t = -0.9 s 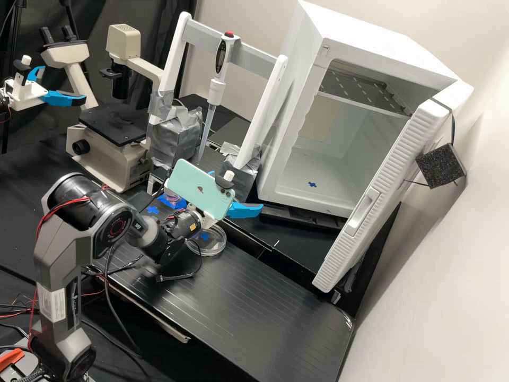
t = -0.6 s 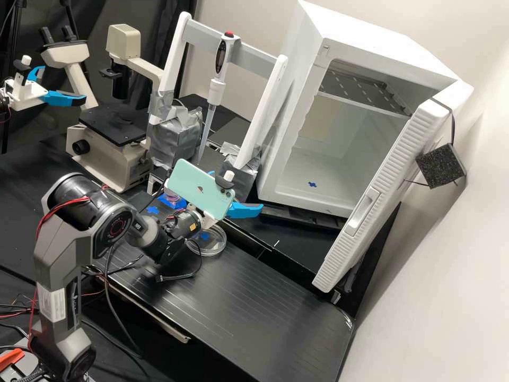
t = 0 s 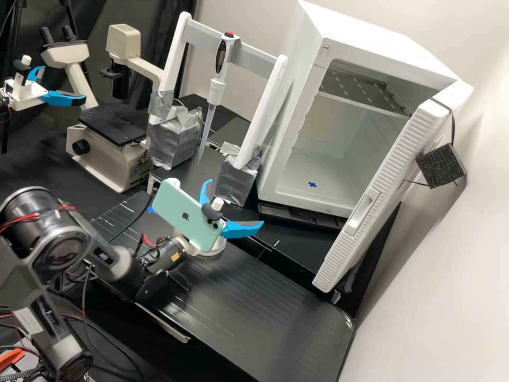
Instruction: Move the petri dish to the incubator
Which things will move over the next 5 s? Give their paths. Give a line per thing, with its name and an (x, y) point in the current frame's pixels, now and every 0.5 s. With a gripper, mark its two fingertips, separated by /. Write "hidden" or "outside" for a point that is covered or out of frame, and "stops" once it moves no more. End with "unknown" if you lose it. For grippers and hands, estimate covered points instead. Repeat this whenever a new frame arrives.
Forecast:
robot's right gripper: (260, 225)/(211, 183) (245, 234)/(188, 193) (237, 247)/(180, 209) (233, 242)/(174, 213) (238, 247)/(182, 216) (241, 248)/(184, 213) (240, 251)/(185, 218) (239, 251)/(186, 217) (241, 250)/(199, 222) stops

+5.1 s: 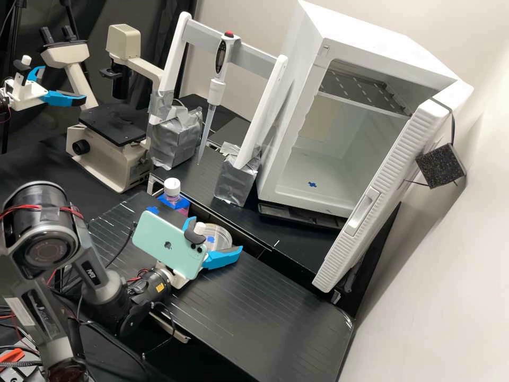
clear petri dish: (212, 240) (235, 251) (280, 224) (297, 196) hidden hidden hidden hidden hidden (315, 185) (315, 185)
robot's right gripper: (241, 253)/(199, 224) (262, 269)/(228, 227) (306, 241)/(271, 199) (333, 207)/(298, 171) (345, 197)/(311, 164) (343, 195)/(310, 165) (342, 201)/(301, 164) (343, 201)/(300, 166) (340, 207)/(298, 172) (341, 221)/(299, 182) (337, 237)/(292, 192)

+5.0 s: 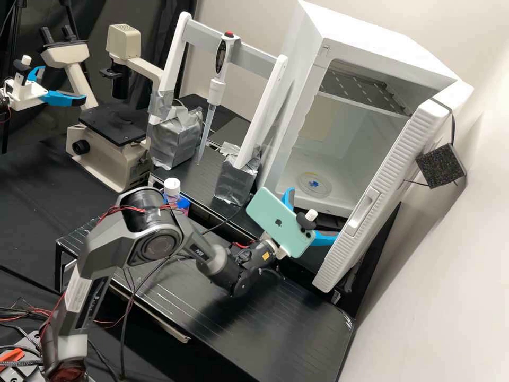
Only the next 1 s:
robot's right gripper: (337, 237)/(292, 192) (296, 249)/(250, 197) (246, 232)/(196, 177)

